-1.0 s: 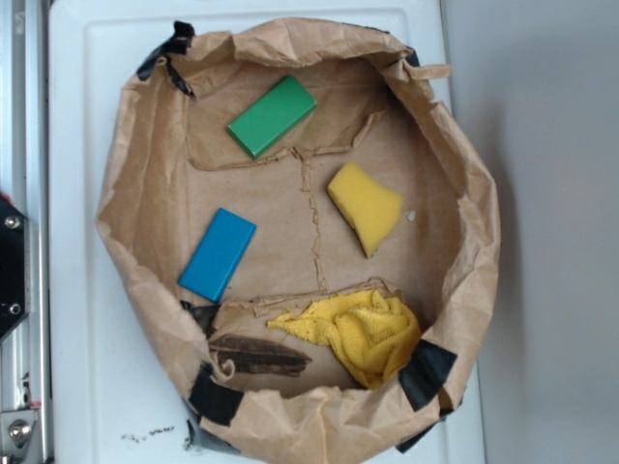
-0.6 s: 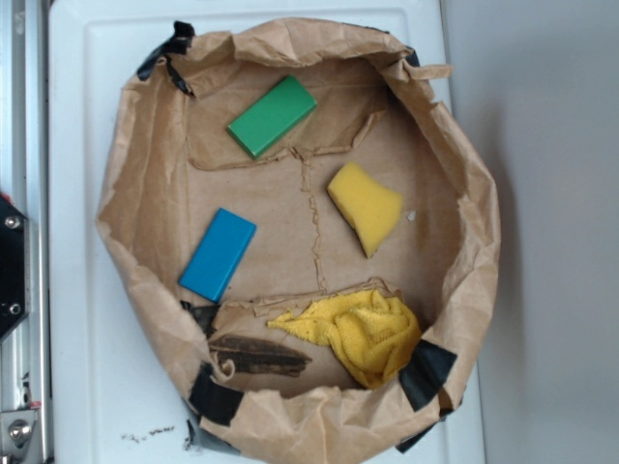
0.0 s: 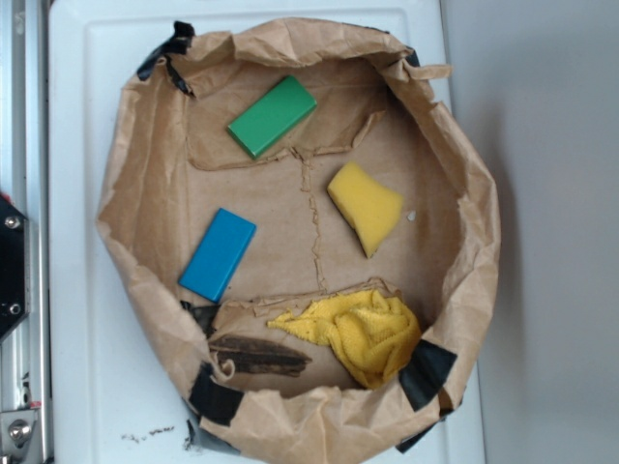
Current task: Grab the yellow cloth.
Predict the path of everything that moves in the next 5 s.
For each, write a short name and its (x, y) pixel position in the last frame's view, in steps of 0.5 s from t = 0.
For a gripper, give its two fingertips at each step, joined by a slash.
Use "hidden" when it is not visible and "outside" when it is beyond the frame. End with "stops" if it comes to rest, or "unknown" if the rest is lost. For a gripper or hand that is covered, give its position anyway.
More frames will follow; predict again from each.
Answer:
yellow sponge: (366, 206) (366, 206) (366, 206) hidden hidden (366, 206) (368, 208) (371, 180) hidden (369, 179) hidden
robot's right gripper: outside outside (275, 204)/(289, 341) (362, 204)/(347, 312) (368, 204)/(352, 305) (363, 251)/(334, 336) (390, 277)/(365, 362) (409, 301)/(391, 371) (400, 271)/(393, 318) (355, 179)/(353, 212) (363, 218)/(344, 295)

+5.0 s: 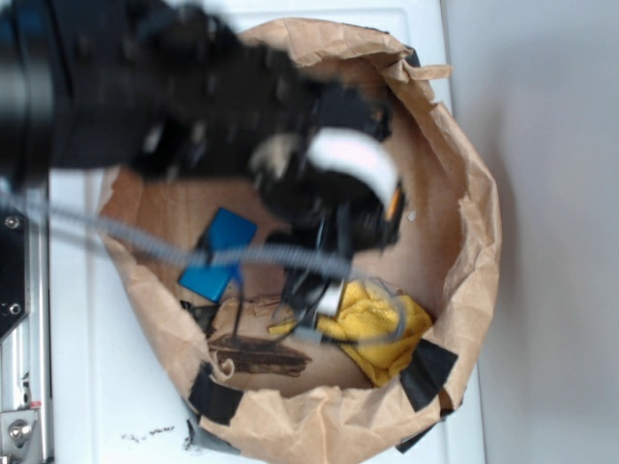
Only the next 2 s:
yellow cloth: (366, 328) (366, 328) (368, 331) (376, 331) (369, 264)
robot's right gripper: (363, 218)/(344, 295) (385, 281)/(360, 369) (399, 305)/(386, 368) (387, 320)/(381, 351) (332, 213)/(334, 244)

